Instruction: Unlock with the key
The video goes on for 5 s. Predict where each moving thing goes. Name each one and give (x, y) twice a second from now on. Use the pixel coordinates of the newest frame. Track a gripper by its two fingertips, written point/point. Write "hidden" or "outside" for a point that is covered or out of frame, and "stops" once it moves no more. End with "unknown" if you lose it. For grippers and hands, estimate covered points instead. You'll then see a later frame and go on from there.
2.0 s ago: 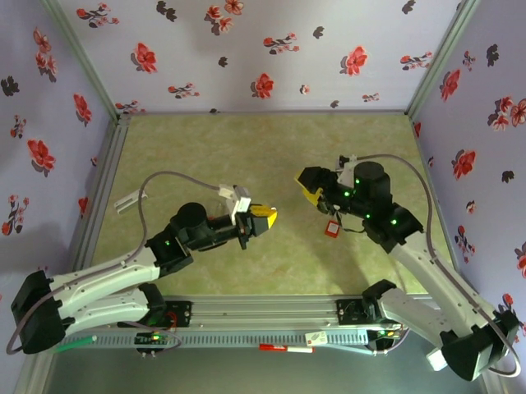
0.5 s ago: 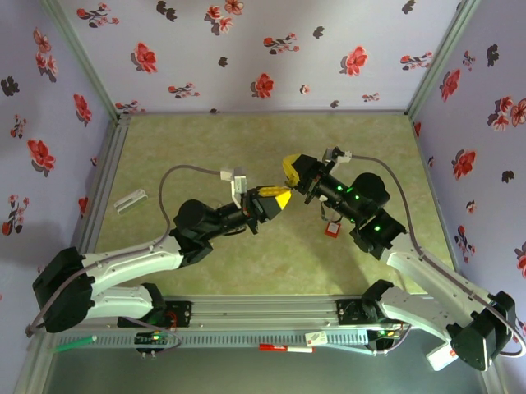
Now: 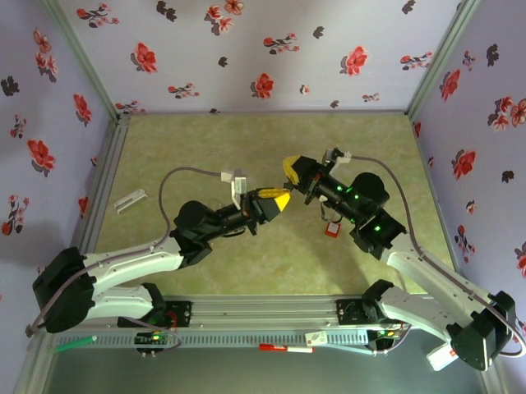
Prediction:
small metal key: (289, 185) (285, 184) (286, 184) (286, 184) (287, 185) (284, 185) (278, 185) (274, 186) (271, 187) stops
robot's left gripper: (289, 194)/(289, 195) (286, 188)/(288, 196) (281, 185)/(286, 187) (281, 183)/(285, 183) (286, 185)/(288, 185) (286, 187)/(287, 187) (284, 194)/(284, 194) (265, 193)/(265, 193) stops
robot's right gripper: (285, 161)/(285, 161) (281, 160)/(281, 160) (278, 161)/(278, 161) (278, 163)/(278, 163) (278, 163)/(278, 163) (279, 164)/(279, 164) (289, 173)/(291, 180) (332, 200)/(349, 213) (328, 225)/(344, 232) (328, 229)/(341, 234) (330, 230)/(340, 233)

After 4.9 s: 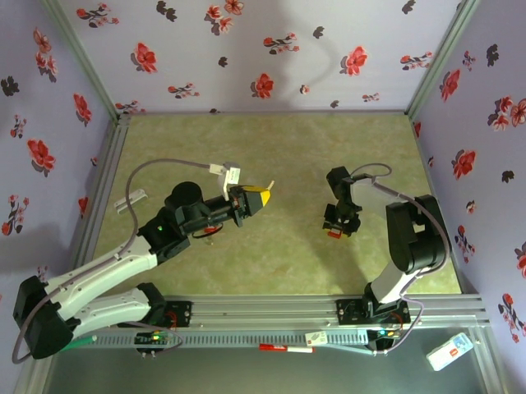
red padlock: (337, 227) (327, 209) (305, 170) (289, 167) (282, 170) (278, 172) stops
robot's right gripper: (330, 230)/(340, 233) (321, 214)/(330, 218) (300, 167)/(307, 173) (281, 169)/(289, 175) (273, 173)/(281, 178) (273, 173)/(280, 178) (271, 174)/(279, 179) (269, 176)/(277, 181) (266, 175)/(274, 181) (268, 172)/(275, 179) (272, 170)/(278, 178)

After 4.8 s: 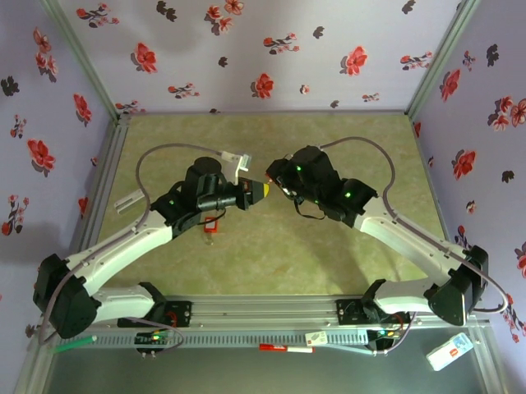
small metal key: (268, 184) (268, 188) (269, 192) (272, 194) (277, 195) (274, 200) (270, 208) (267, 215) stops
red padlock: (277, 172) (276, 178) (276, 183) (279, 186) (283, 188) (281, 193) (276, 201) (274, 208) stops
robot's left gripper: (268, 186)/(268, 186) (272, 189)/(273, 189) (272, 195)/(272, 195) (277, 194)/(277, 194) (277, 193)/(284, 194) (268, 199)/(278, 201) (266, 203)/(274, 207) (263, 216)/(271, 219) (261, 222)/(270, 224) (263, 219)/(271, 222) (268, 219)/(271, 221)
robot's right gripper: (269, 171)/(276, 179) (272, 175)/(280, 183) (272, 181)/(278, 190) (273, 183)/(278, 192) (279, 182)/(284, 191) (270, 190)/(275, 199) (268, 202)/(274, 211) stops

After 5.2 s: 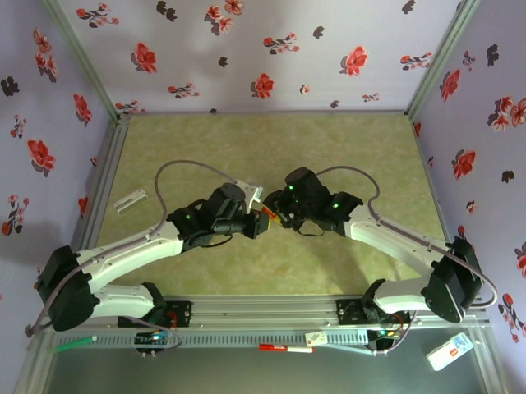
red padlock: (271, 209) hidden hidden (268, 232) (263, 234) (263, 235) stops
robot's left gripper: (268, 220)/(270, 220) (264, 220)/(265, 221) (272, 235)/(273, 236) (264, 239)/(265, 239) (257, 235)/(258, 235) (259, 236)/(260, 236) (257, 238)/(258, 238) stops
robot's right gripper: (266, 206)/(273, 214) (266, 208)/(273, 215) (269, 212)/(269, 212) (278, 199)/(287, 212) (279, 213)/(288, 230) (262, 218)/(270, 236) (259, 223)/(267, 242) (258, 223)/(263, 243) (256, 229)/(260, 242) stops

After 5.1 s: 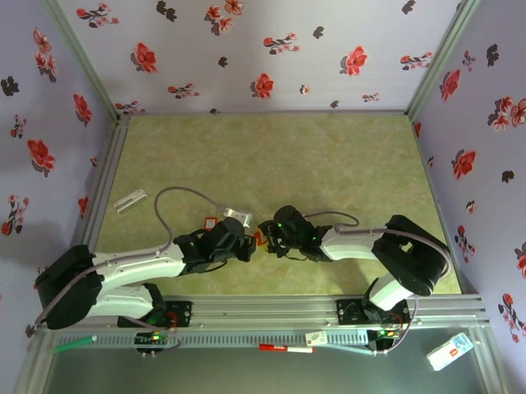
small metal key: hidden hidden hidden hidden (275, 242) (272, 232) (269, 222) (266, 220) hidden hidden hidden
red padlock: (260, 236) hidden (263, 237) hidden (279, 231) (275, 222) (271, 212) (267, 209) (263, 209) (259, 213) (256, 216)
robot's left gripper: (256, 241)/(256, 241) (254, 242)/(254, 242) (269, 249)/(269, 250) (243, 232)/(259, 256) (192, 233)/(220, 236) (221, 224)/(240, 212) (252, 225)/(263, 217) (256, 223)/(264, 217) (259, 222)/(264, 218) (257, 221)/(257, 221) (255, 222)/(255, 222)
robot's right gripper: (259, 231)/(261, 240) (256, 231)/(260, 239) (261, 232)/(265, 241) (269, 230)/(274, 239) (275, 222)/(283, 228) (277, 222)/(287, 226) (267, 204)/(276, 209) (263, 203)/(272, 209) (256, 206)/(265, 212) (253, 210)/(261, 216) (250, 211)/(259, 217)

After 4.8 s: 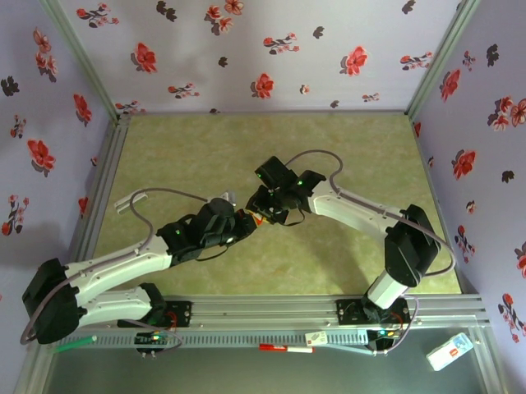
small metal key: hidden hidden hidden hidden (255, 238) (256, 243) (256, 248) (257, 253) (257, 246) (257, 237) (256, 224)
red padlock: (256, 216) hidden hidden (261, 223) (259, 227) (256, 231) (252, 235) (249, 240) (247, 234) (245, 226) (244, 212)
robot's left gripper: (255, 222)/(255, 222) (254, 226)/(255, 226) (253, 232)/(254, 232) (248, 231)/(262, 240) (214, 226)/(235, 229) (219, 231)/(233, 213) (240, 225)/(247, 212) (245, 224)/(247, 220) (247, 225)/(247, 224) (242, 214)/(242, 213) (241, 195)/(242, 194)
robot's right gripper: (251, 211)/(260, 217) (250, 213)/(258, 219) (250, 219)/(258, 225) (248, 220)/(257, 226) (254, 221)/(263, 227) (251, 223)/(261, 222) (243, 236)/(252, 231) (241, 241)/(250, 235) (243, 240)/(252, 235) (248, 214)/(269, 212) (261, 224)/(277, 215)

